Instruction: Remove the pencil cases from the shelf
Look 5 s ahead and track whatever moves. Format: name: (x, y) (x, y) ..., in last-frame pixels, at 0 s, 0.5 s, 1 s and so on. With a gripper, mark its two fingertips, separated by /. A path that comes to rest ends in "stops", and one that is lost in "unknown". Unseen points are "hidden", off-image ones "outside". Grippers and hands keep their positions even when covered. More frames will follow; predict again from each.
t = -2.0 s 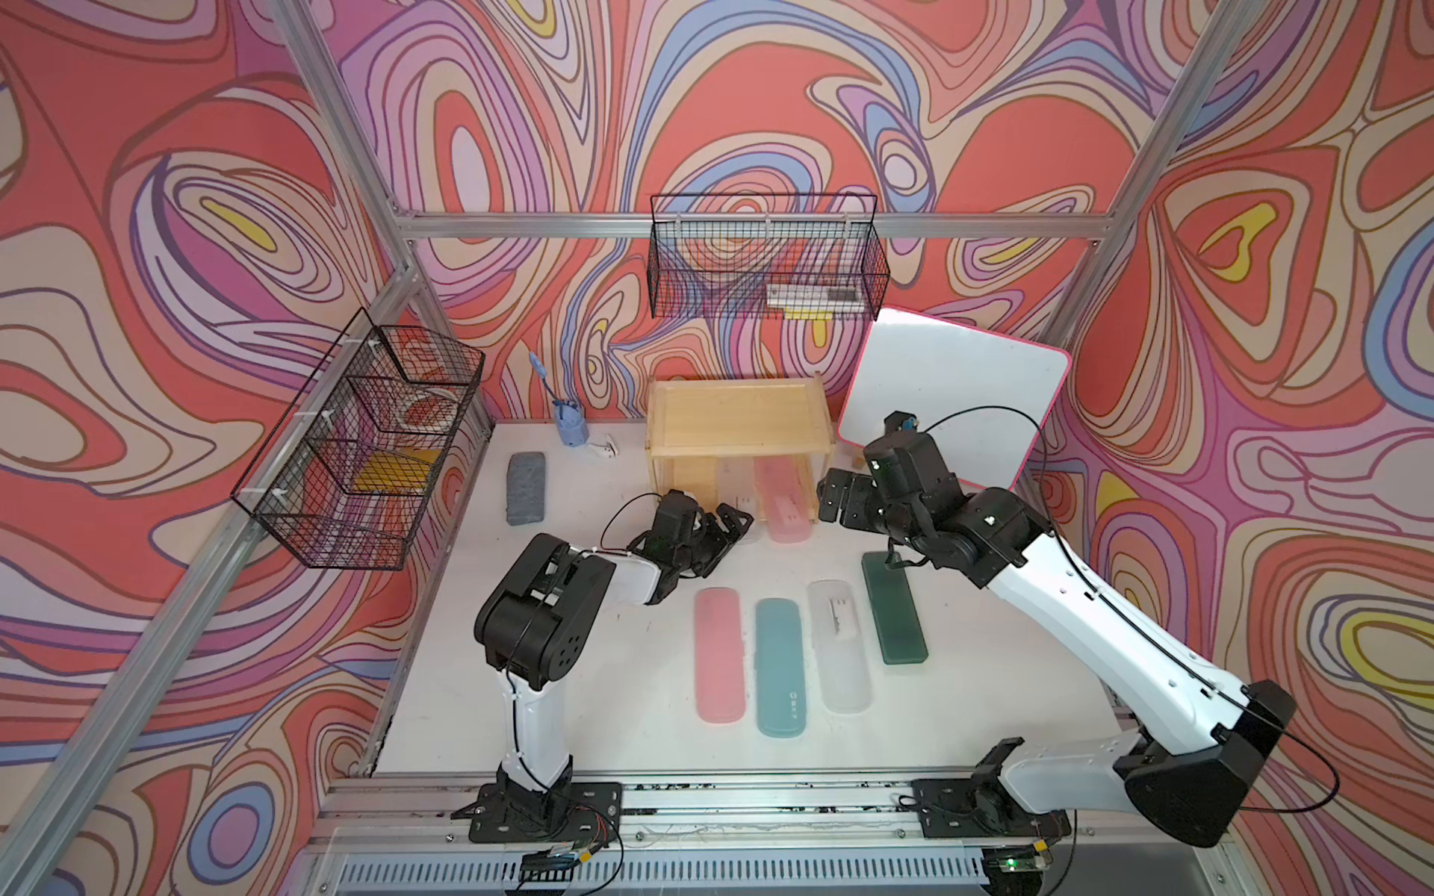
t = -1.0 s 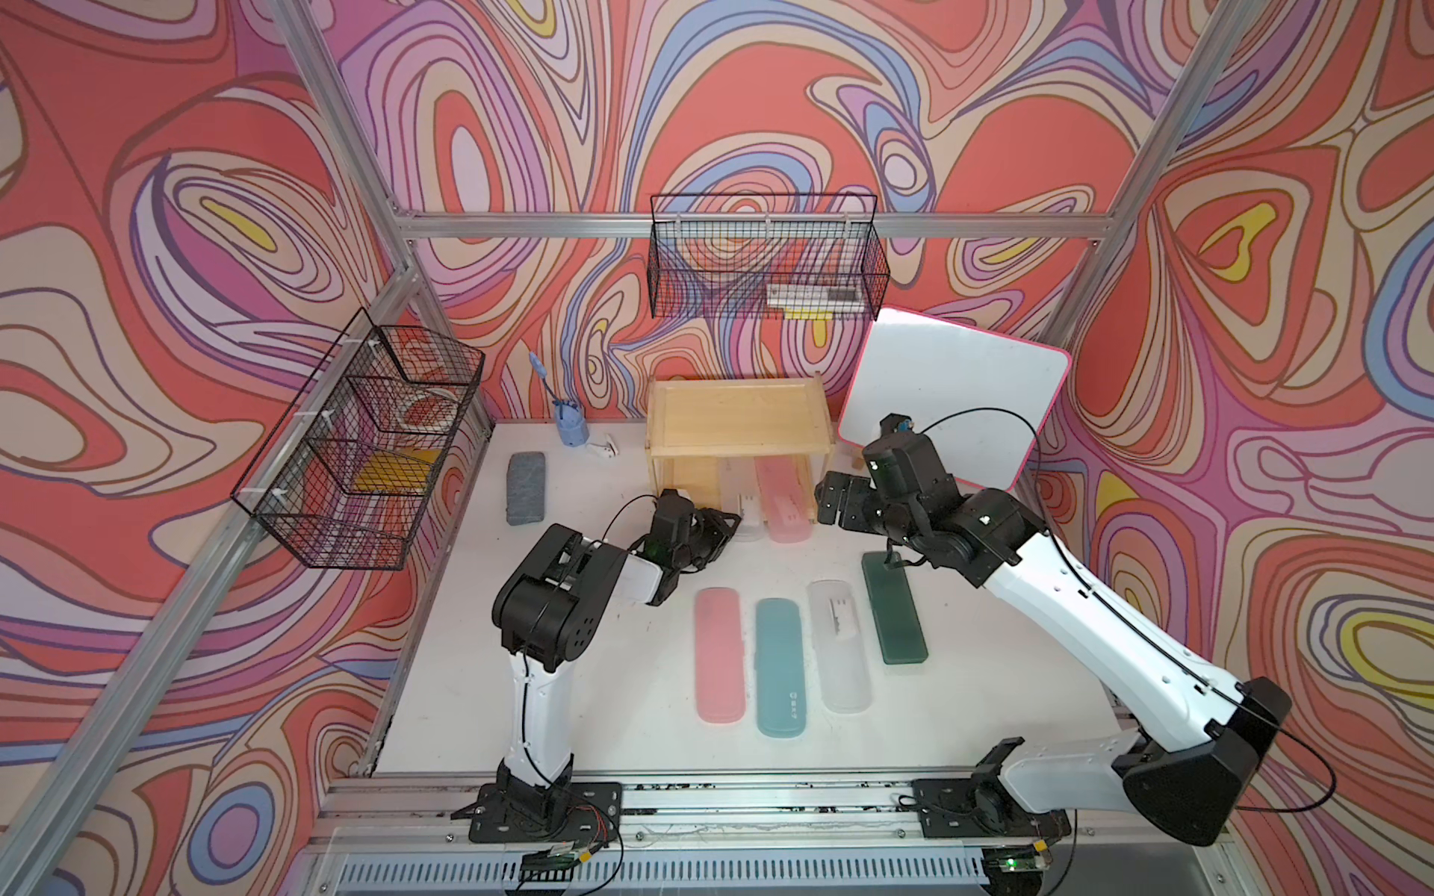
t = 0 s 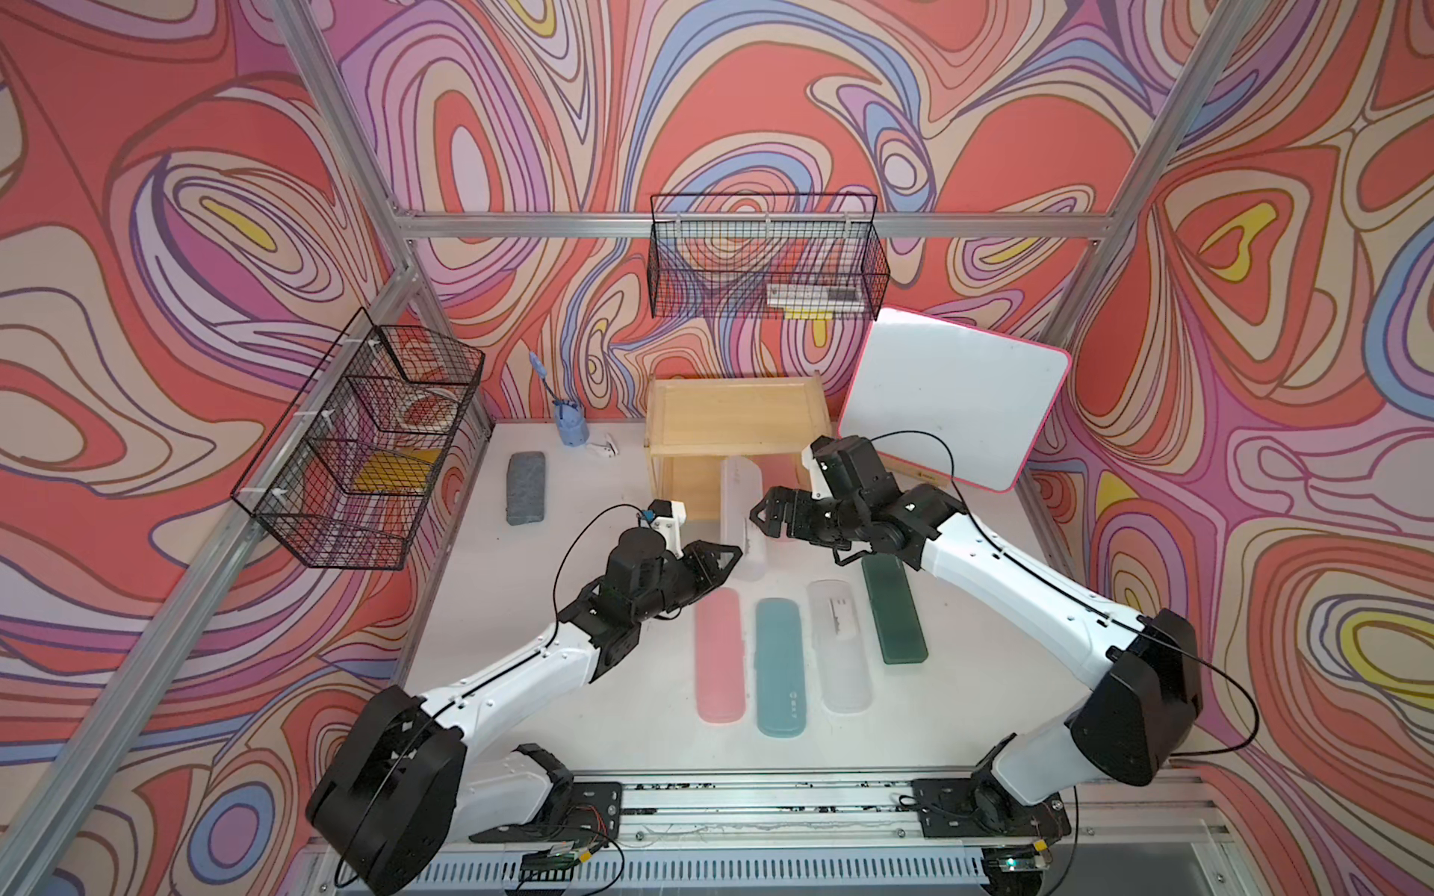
clear frosted pencil case: (742, 515) (728, 542) (726, 552) (754, 560) (841, 574) (939, 593) (957, 619) stops
robot's left gripper: (735, 556)/(740, 552) (718, 582)/(725, 578) (716, 588)/(723, 585) (686, 596)/(717, 583) (643, 597)/(687, 586) (659, 591)/(703, 581) (652, 590)/(694, 578) (708, 563)/(744, 545) (761, 550)/(792, 526) (775, 540)/(803, 516) (780, 536)/(796, 521)
robot's right gripper: (754, 515)/(805, 526) (723, 521)/(769, 536) (700, 537)/(745, 553) (705, 554)/(742, 565) (815, 565)/(862, 566) (939, 572)/(992, 571) (935, 597)/(986, 593) (921, 523)/(978, 536) (916, 495)/(968, 513) stops

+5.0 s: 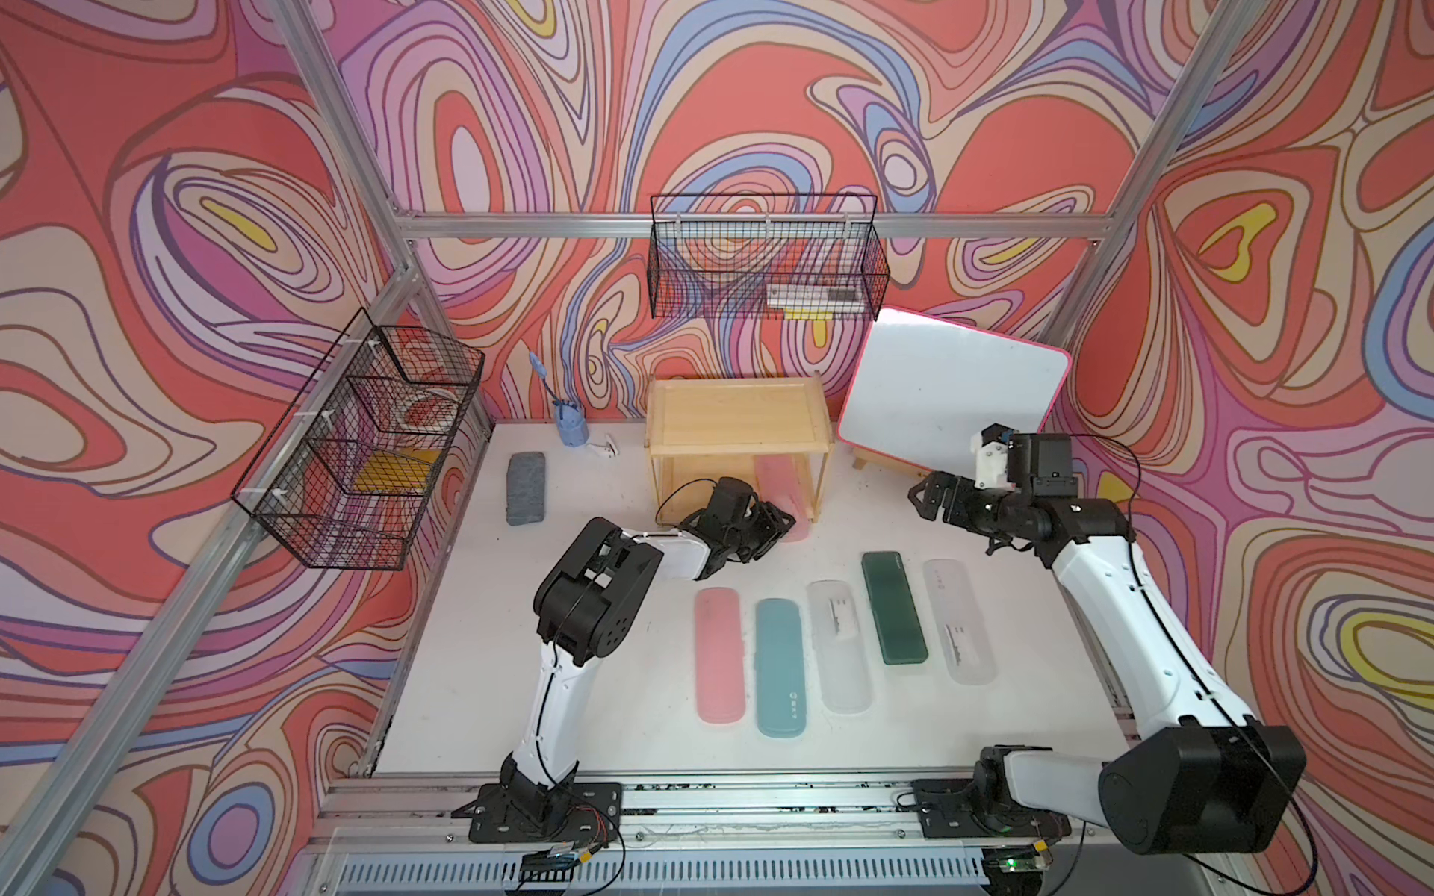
translucent pink pencil case: (782, 491) (786, 488) (786, 517) (813, 562) (819, 553) (817, 552) (822, 544) (797, 546) (786, 551) (782, 549) (758, 565)
robot's left gripper: (780, 536)/(796, 521) (788, 522)/(792, 517) (786, 557)/(790, 552) (794, 608)/(795, 604) (797, 601)/(797, 599) (797, 604)/(797, 601) (745, 574)/(782, 575) (763, 581)/(811, 613) (763, 582)/(808, 610) (762, 583)/(797, 600) (735, 579)/(773, 598)
robot's right gripper: (913, 494)/(965, 510) (911, 499)/(963, 515) (882, 501)/(916, 519) (870, 487)/(870, 503) (852, 505)/(855, 520) (827, 505)/(828, 511) (835, 497)/(840, 501) (804, 496)/(812, 500) (788, 507)/(796, 510) (785, 506)/(794, 509) (767, 504)/(802, 516)

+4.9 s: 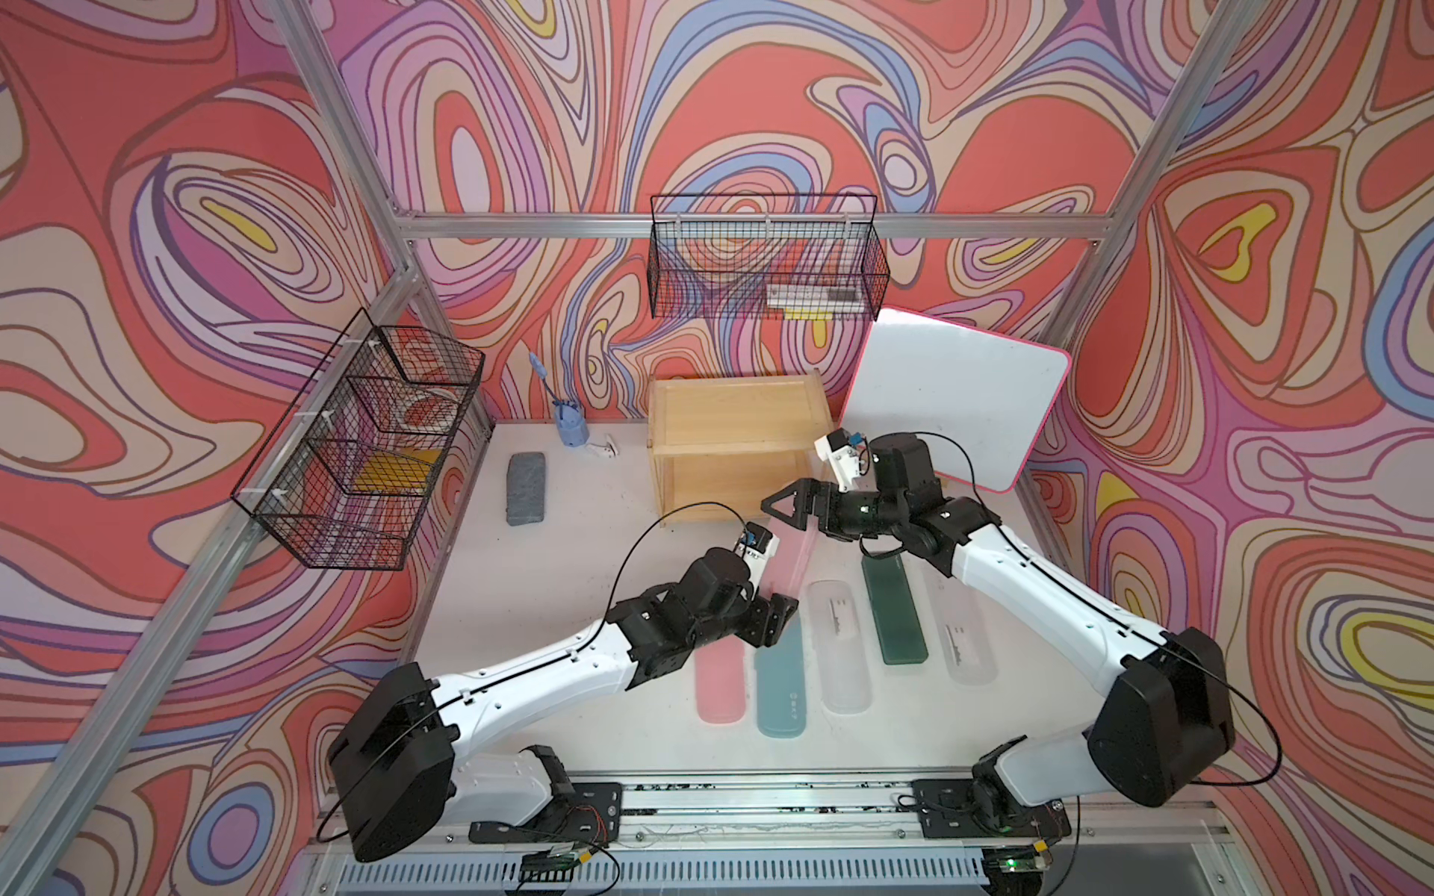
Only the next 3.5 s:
translucent pink pencil case: (786, 553) (681, 596) (657, 625) stops
robot's left gripper: (759, 583)/(795, 603) (643, 608)/(685, 618) (630, 660)/(672, 663) (639, 657)/(690, 661) (582, 548)/(644, 547) (542, 561)/(597, 558) (549, 550)/(604, 548) (551, 542)/(606, 540)
robot's right gripper: (764, 506)/(798, 517) (792, 483)/(833, 495) (796, 483)/(837, 494) (803, 496)/(845, 508) (855, 475)/(902, 487) (897, 508)/(954, 516) (908, 526)/(963, 533) (901, 520)/(954, 524)

